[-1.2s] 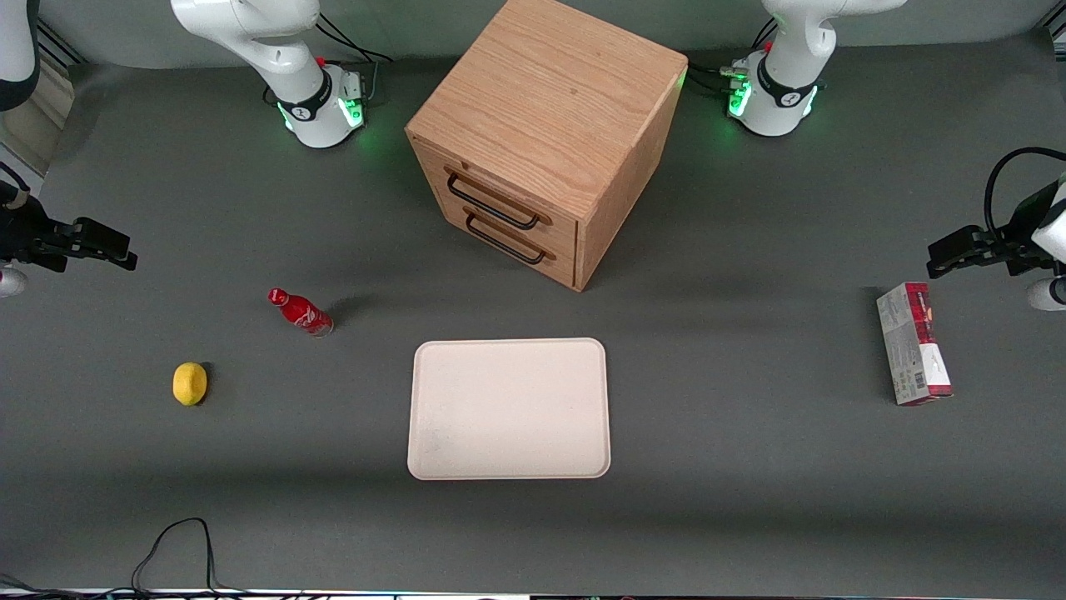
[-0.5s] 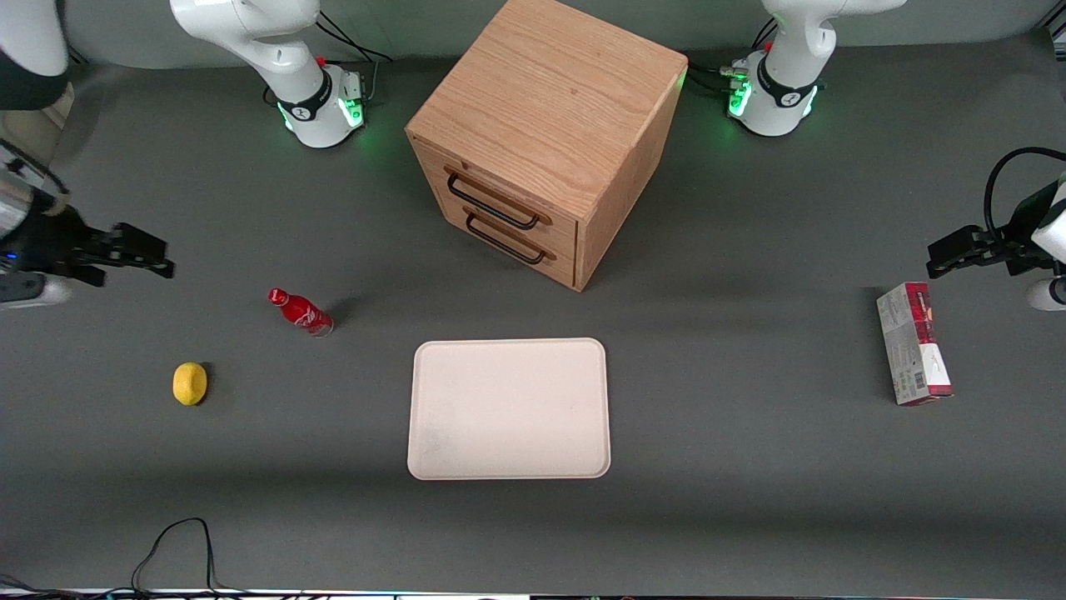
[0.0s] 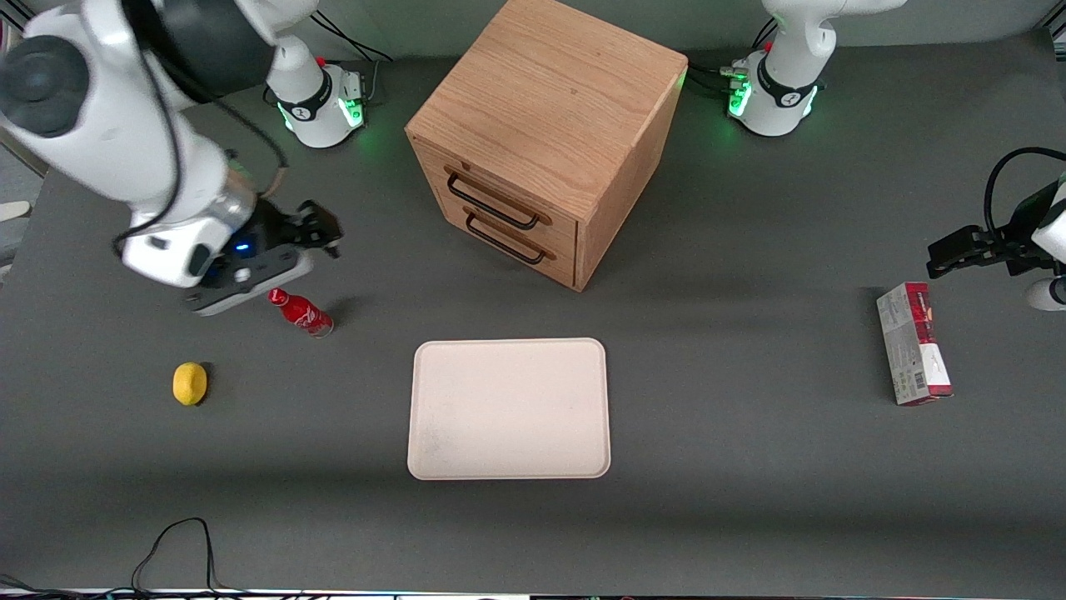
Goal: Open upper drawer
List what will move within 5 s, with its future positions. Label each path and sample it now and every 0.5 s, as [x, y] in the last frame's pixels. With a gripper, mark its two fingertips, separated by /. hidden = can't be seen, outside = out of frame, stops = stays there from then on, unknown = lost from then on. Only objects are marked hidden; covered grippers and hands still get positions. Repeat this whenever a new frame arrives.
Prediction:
wooden upper drawer with black handle: [535, 145] [535, 145] [535, 145] [535, 145] [535, 145] [535, 145] [535, 145] [535, 145] [529, 154] [522, 164] [513, 178]
gripper: [271, 281]/[332, 254] [393, 246]/[443, 209] [430, 234]/[467, 188] [447, 221]/[476, 170] [452, 237]/[480, 188] [465, 238]/[490, 191] [463, 245]/[489, 200] [462, 252]/[487, 208] [462, 253]/[487, 209] [451, 268]/[479, 225] [436, 293]/[467, 251]

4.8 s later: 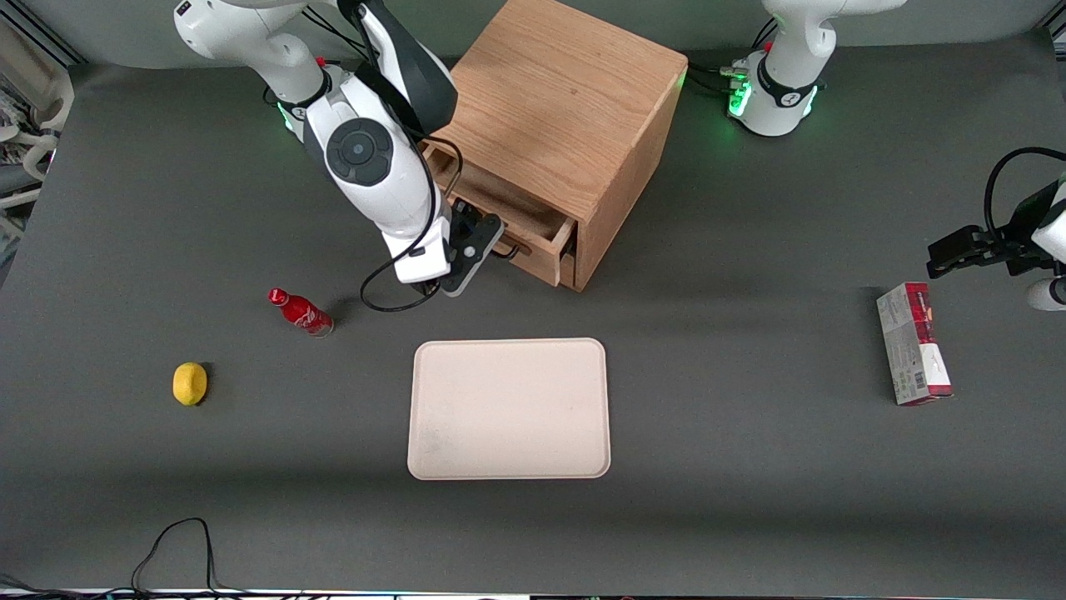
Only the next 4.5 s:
wooden upper drawer with black handle: [518, 170] [504, 191] [488, 215] [473, 236] [461, 253] stops
gripper: [442, 284]/[472, 241] [428, 311]/[460, 268] [404, 336]/[437, 293] [386, 356]/[419, 313] [365, 375]/[401, 333] [361, 377]/[397, 333] [315, 379]/[359, 331] [180, 349]/[244, 316] [98, 318]/[164, 307] [63, 286]/[126, 284]

